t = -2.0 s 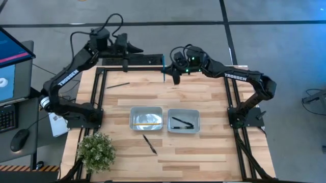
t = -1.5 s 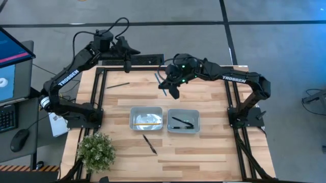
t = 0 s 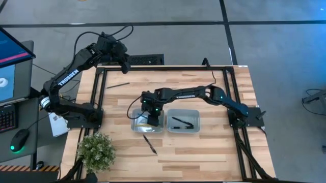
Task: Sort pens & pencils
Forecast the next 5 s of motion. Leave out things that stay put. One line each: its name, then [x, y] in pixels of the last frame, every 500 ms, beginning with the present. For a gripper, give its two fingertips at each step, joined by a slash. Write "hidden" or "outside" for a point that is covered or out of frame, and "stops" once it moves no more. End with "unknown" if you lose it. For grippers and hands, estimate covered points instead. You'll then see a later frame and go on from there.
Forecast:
robot's left gripper: [129, 55]/[131, 58] [129, 56]/[131, 59] [126, 57]/[128, 60] [126, 56]/[128, 60] [126, 54]/[128, 57] [123, 65]/[125, 68] [121, 69]/[122, 72] [122, 77]/[123, 79] [124, 81]/[125, 83] [121, 81]/[123, 85] [118, 81]/[121, 86]
robot's right gripper: [150, 123]/[150, 122] [149, 121]/[149, 119] [145, 105]/[146, 103] [158, 76]/[159, 69] [168, 55]/[169, 50] [170, 52]/[171, 47] [180, 53]/[183, 49] [185, 52]/[188, 47] stops

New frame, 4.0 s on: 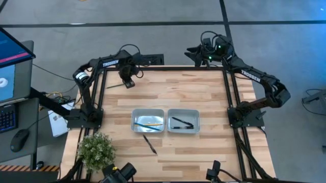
robot's left gripper: [124, 81]/[125, 83] [121, 81]/[123, 85] [118, 81]/[121, 86] [116, 81]/[119, 85] [115, 84]/[117, 88] [118, 84]/[120, 88] [119, 84]/[120, 88] [120, 87]/[121, 88] stops

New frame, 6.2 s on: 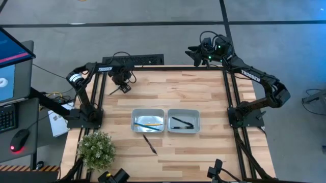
dark gray pencil: [119, 88] [119, 88] [119, 89] [121, 89] [123, 88] [136, 80] [147, 73] [155, 66] [164, 59] [171, 57] [174, 59]
robot's left gripper: [120, 87]/[123, 91] [121, 88]/[124, 91] [122, 89]/[123, 90] [122, 89]/[122, 89] [125, 87]/[125, 87] [136, 81]/[136, 81] [148, 68]/[148, 68] [155, 55]/[155, 55] [164, 56]/[164, 56] [171, 55]/[171, 55] [174, 57]/[174, 57]
robot's right gripper: [185, 52]/[188, 48] [185, 52]/[188, 48] [185, 52]/[188, 48] [185, 52]/[188, 48] [185, 52]/[188, 48] [185, 52]/[188, 48] [182, 61]/[185, 58] [175, 65]/[176, 60] [172, 69]/[173, 65] [171, 66]/[172, 61] [171, 65]/[172, 60]

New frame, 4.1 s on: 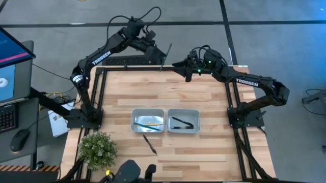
dark gray pencil: [166, 57] [172, 57] [174, 60] [174, 59] [174, 62] [171, 75] [169, 85] [156, 101] [148, 114] [147, 122] [147, 124]
robot's left gripper: [166, 55]/[166, 55] [172, 55]/[172, 55] [174, 57]/[174, 57] [174, 56]/[174, 56] [174, 56]/[174, 56] [155, 51]/[155, 51] [145, 55]/[145, 55] [131, 58]/[131, 58] [122, 60]/[122, 60] stops
robot's right gripper: [171, 69]/[172, 65] [171, 66]/[172, 61] [171, 65]/[172, 61] [171, 64]/[171, 63] [171, 66]/[171, 65] [170, 84]/[170, 83] [169, 90]/[169, 89] [155, 105]/[155, 103] [150, 118]/[150, 117] [150, 125]/[151, 123] [150, 123]/[151, 121]

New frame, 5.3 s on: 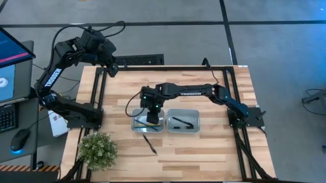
robot's left gripper: [121, 61]/[121, 61] [125, 72]/[125, 72] [132, 90]/[132, 90] [136, 109]/[136, 109] [145, 123]/[145, 123] [150, 131]/[150, 131] [152, 131]/[152, 131] [153, 129]/[153, 130] [154, 126]/[151, 132] [152, 136]/[148, 140] [154, 142]/[150, 146]
robot's right gripper: [149, 121]/[149, 119] [155, 101]/[156, 94] [173, 89]/[175, 81] [189, 89]/[192, 83] [191, 86]/[194, 80] stops

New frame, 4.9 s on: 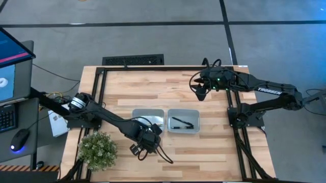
robot's left gripper: [153, 142]/[149, 145] [155, 143]/[152, 146] [155, 144]/[149, 149] [155, 143]/[148, 148] [157, 150]/[149, 156] [156, 148]/[149, 154] [156, 148]/[149, 154] [156, 148]/[149, 154] [155, 148]/[150, 153] [155, 148]/[151, 151] [155, 149]/[154, 150]

